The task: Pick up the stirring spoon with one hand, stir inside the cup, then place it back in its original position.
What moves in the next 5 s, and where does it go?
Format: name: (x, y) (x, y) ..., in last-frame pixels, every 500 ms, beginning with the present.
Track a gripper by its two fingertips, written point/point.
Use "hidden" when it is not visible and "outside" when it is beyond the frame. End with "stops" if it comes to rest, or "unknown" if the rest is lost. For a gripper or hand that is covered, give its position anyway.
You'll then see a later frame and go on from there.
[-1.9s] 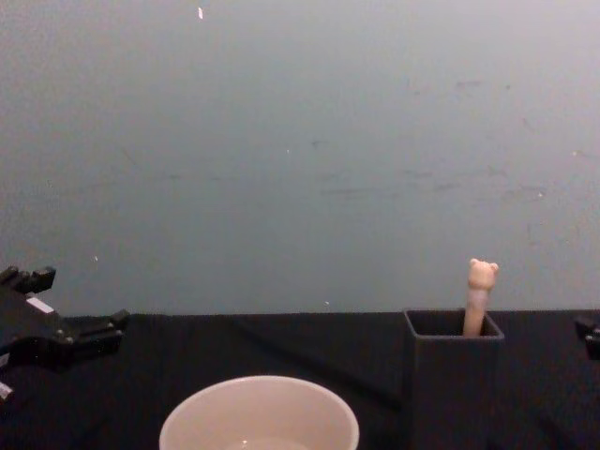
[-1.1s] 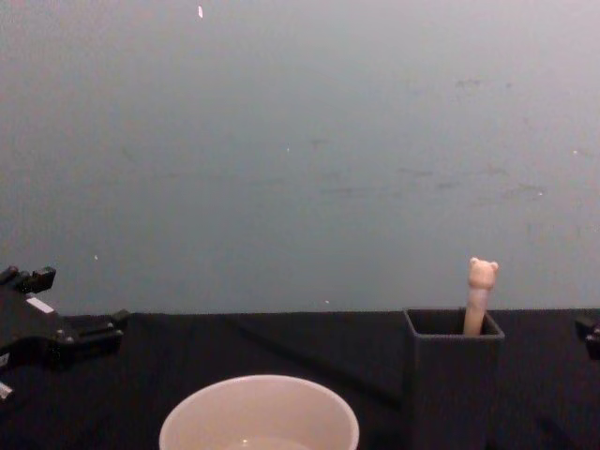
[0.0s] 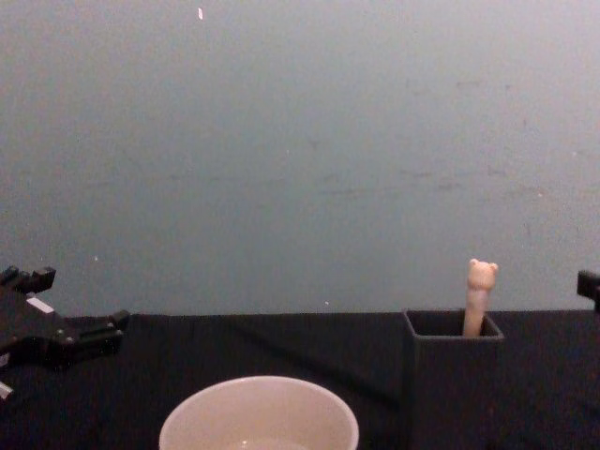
robot's right gripper: (586, 281)/outside (571, 287)/outside (505, 305)/(559, 274) (467, 304)/(521, 276) (447, 303)/(501, 279) (448, 299)/(502, 277) (449, 299)/(502, 277) (452, 296)/(497, 279) (465, 291)/(486, 283) (472, 290)/(484, 285) (472, 290)/(484, 285)

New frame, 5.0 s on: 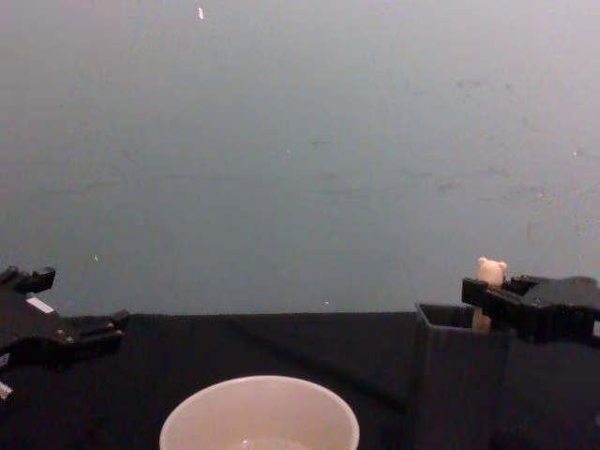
spoon with bear-shaped handle: (472, 359) (471, 339) (470, 285) (465, 231) (434, 193) (373, 220) (326, 272) (303, 338) (295, 377) (277, 406) (249, 415)
robot's right gripper: (472, 290)/(484, 285) (470, 266)/(482, 262) (476, 220)/(488, 217) (472, 151)/(484, 150) (441, 109)/(453, 109) (374, 135)/(386, 134) (320, 185)/(332, 181) (288, 255)/(300, 247) (278, 293)/(290, 283) (255, 334)/(267, 321) (217, 348)/(230, 334)

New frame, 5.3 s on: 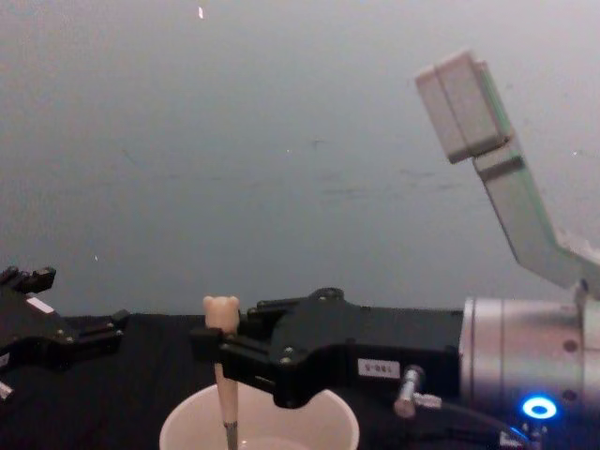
spoon with bear-shaped handle: (231, 413) (255, 381) (296, 370) (300, 388) (264, 407) (244, 392) (269, 369) (299, 375) (284, 392) (262, 395) (282, 389)
robot's right gripper: (201, 340)/(214, 326) (221, 310)/(234, 299) (282, 301)/(293, 290) (295, 315)/(306, 301) (244, 339)/(256, 324) (219, 323)/(232, 310) (256, 301)/(268, 290) (296, 307)/(307, 295) (274, 325)/(285, 311) (226, 310)/(239, 298) (250, 302)/(263, 292)

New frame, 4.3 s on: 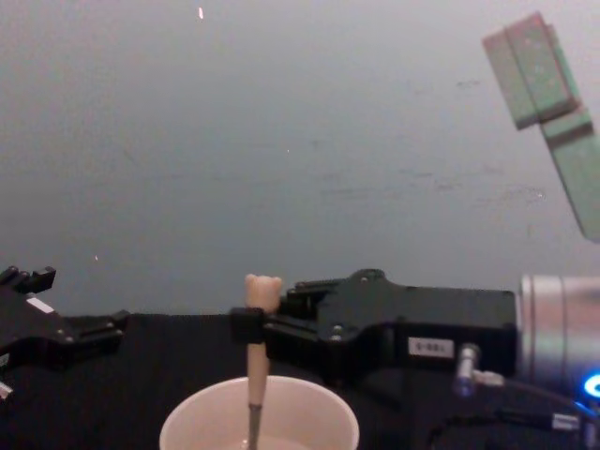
spoon with bear-shaped handle: (254, 397) (274, 391) (294, 385) (306, 377) (288, 361) (278, 321) (295, 292) (329, 263) (365, 230) (400, 198) (446, 185)
robot's right gripper: (240, 320)/(252, 307) (234, 304)/(247, 293) (271, 306)/(283, 296) (295, 316)/(306, 305) (277, 313)/(288, 301) (275, 244)/(287, 236) (293, 218)/(306, 212) (334, 187)/(346, 183) (371, 156)/(383, 154) (414, 123)/(425, 123) (465, 105)/(475, 106)

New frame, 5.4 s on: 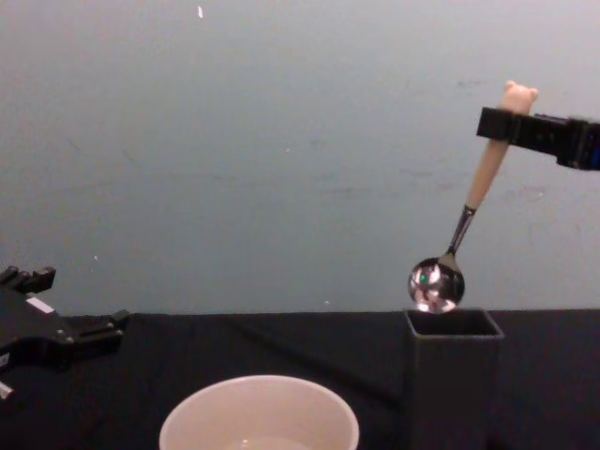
spoon with bear-shaped handle: (472, 198) (482, 227) (474, 276) (466, 329) (463, 356) (462, 360) stops
robot's right gripper: (487, 123)/(498, 123) (493, 154)/(504, 152) (480, 205)/(491, 201) (462, 266)/(473, 261) (456, 289)/(467, 283) (456, 294)/(466, 289) (455, 295)/(466, 289) (452, 295)/(466, 287) (438, 300)/(475, 282) (435, 301)/(483, 276) (471, 215)/(532, 195)

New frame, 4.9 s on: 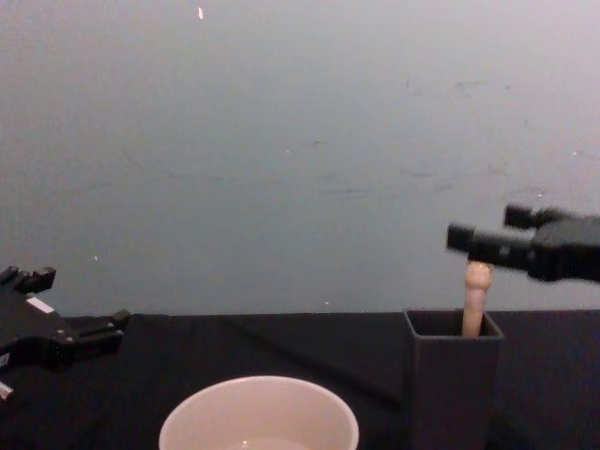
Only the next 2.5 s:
robot's right gripper: (453, 239)/(508, 217) (554, 221)/outside (584, 358)/outside (587, 371)/outside stops

